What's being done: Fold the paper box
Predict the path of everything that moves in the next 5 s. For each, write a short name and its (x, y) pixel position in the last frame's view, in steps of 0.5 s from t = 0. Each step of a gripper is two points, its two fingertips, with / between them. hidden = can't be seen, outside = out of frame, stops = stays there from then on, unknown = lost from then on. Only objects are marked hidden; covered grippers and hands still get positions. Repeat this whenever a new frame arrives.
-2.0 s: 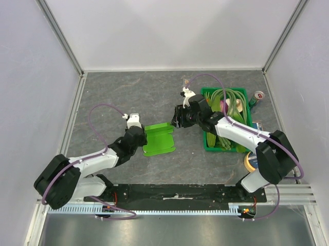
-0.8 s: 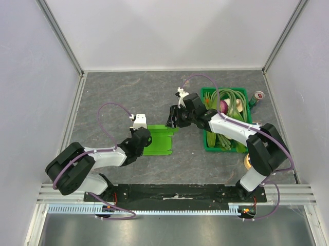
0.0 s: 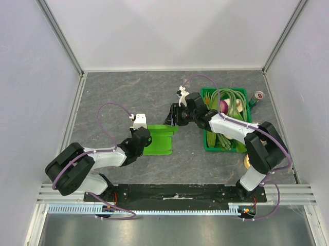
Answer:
robot's right gripper: (164, 123)/(171, 123) (162, 125)/(169, 125) (163, 128)/(170, 127) (163, 128)/(169, 128) (164, 129)/(165, 130) (164, 129)/(164, 129) (170, 134)/(180, 132) (181, 146)/(184, 146) (175, 136)/(175, 136) (173, 134)/(173, 134) (170, 132)/(170, 132)

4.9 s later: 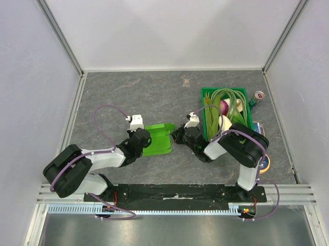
robot's right gripper: (171, 133)/(171, 133) (163, 133)/(163, 133) (163, 134)/(163, 134) (177, 132)/(184, 128) (170, 126)/(174, 120) (169, 127)/(169, 127) (164, 130)/(164, 130) (165, 133)/(170, 130) (178, 119)/(184, 115) (168, 133)/(172, 128) (163, 131)/(166, 126)

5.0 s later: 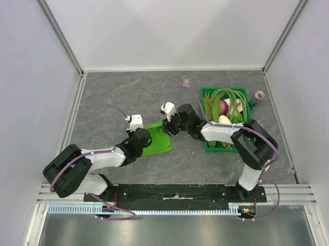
robot's right gripper: (162, 130)/(166, 125) (161, 126)/(163, 125) (162, 124)/(162, 123) (165, 125)/(165, 125) (164, 134)/(172, 129) (166, 132)/(172, 127) (172, 133)/(179, 127) (174, 119)/(179, 116) (168, 129)/(171, 126) (164, 128)/(166, 126) (162, 125)/(164, 124)

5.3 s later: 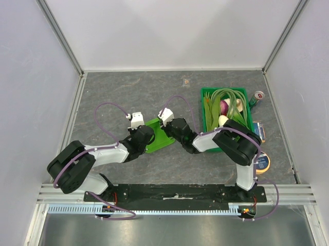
green paper box: (158, 135) (159, 135) (160, 135) (161, 134) (162, 134) (162, 134) (162, 133) (163, 132) (163, 130) (163, 132) (162, 134)
robot's right gripper: (162, 124)/(163, 123) (163, 122)/(163, 122) (167, 122)/(167, 122) (168, 124)/(169, 124) (175, 123)/(185, 119) (172, 123)/(177, 118) (169, 125)/(172, 121) (167, 121)/(168, 120) (165, 118)/(166, 117) (163, 116)/(164, 115) (163, 126)/(169, 118)

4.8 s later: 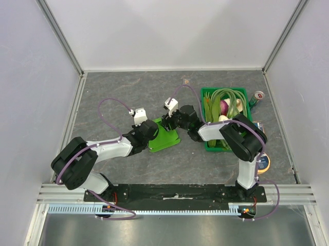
robot's right gripper: (160, 123)/(166, 116) (172, 127)/(177, 119) (171, 126)/(174, 122) (169, 122)/(169, 122) (167, 120)/(168, 119) (165, 120)/(167, 118) (167, 122)/(167, 122) (169, 121)/(169, 121) (170, 124)/(177, 123) (178, 122)/(188, 117) (173, 125)/(176, 121)

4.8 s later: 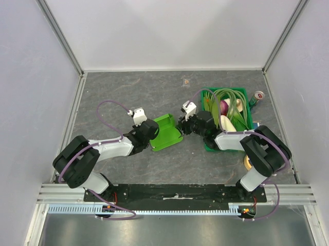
robot's right gripper: (175, 126)/(180, 121) (171, 120)/(173, 118) (170, 116)/(171, 115) (168, 114)/(172, 111) (166, 114)/(169, 110) (165, 113)/(165, 113) (168, 116)/(170, 115) (169, 121)/(172, 118) (172, 120)/(172, 120) (169, 117)/(169, 117) (170, 117)/(170, 117)

